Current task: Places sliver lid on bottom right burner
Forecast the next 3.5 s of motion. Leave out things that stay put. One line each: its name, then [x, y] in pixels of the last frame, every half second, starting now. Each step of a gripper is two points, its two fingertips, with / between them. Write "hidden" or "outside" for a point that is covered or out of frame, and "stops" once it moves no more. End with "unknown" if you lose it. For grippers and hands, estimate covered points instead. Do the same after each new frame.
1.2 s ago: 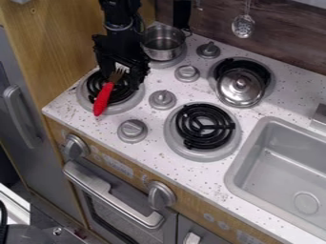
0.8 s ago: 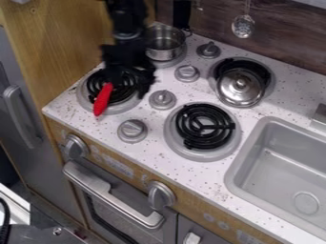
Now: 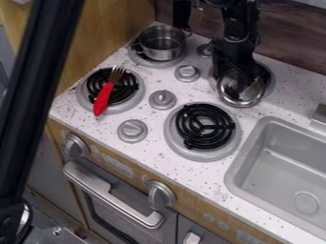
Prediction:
silver pot lid: [240, 88] [240, 88] [239, 87] [234, 84] [220, 102] [207, 123] [202, 124] [202, 124]
black robot gripper: [217, 79]/[240, 92] [225, 81]/[243, 91] [230, 83]/[242, 90] [228, 83]/[236, 88] [214, 101]/[222, 106] [200, 120]/[210, 126] [194, 120]/[207, 127] [206, 78]/[230, 99]

